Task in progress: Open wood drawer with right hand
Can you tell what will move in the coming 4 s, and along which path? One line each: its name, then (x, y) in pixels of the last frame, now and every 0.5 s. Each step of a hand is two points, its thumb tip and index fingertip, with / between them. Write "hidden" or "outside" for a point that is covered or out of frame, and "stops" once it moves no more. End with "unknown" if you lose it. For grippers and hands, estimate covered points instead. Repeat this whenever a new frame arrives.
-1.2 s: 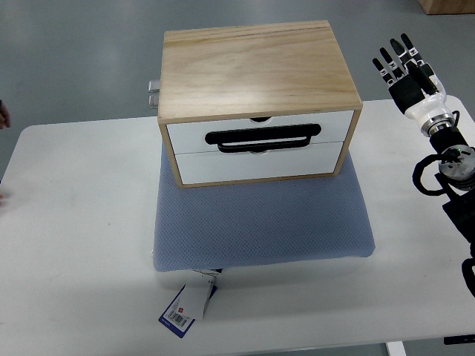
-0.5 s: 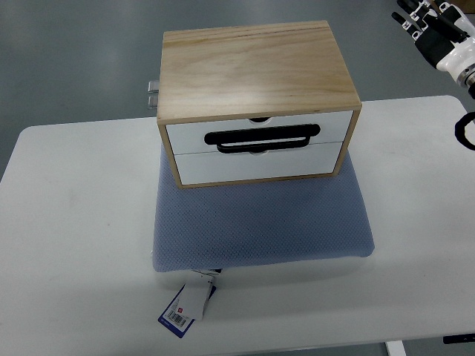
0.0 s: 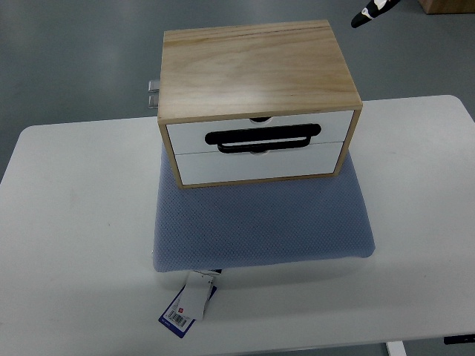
white-front wooden drawer with black handle: (260, 132) (260, 132) (260, 132) (260, 132) (262, 137) (265, 151) (268, 160) stops
black and white five-fingered robot hand: (353, 25)/(335, 0) (237, 142)/(201, 88) (229, 173)/(205, 124) (257, 183)/(227, 139) (283, 193)/(251, 150) (302, 220)/(258, 180) (323, 238)/(271, 199) (322, 164)/(268, 118) outside

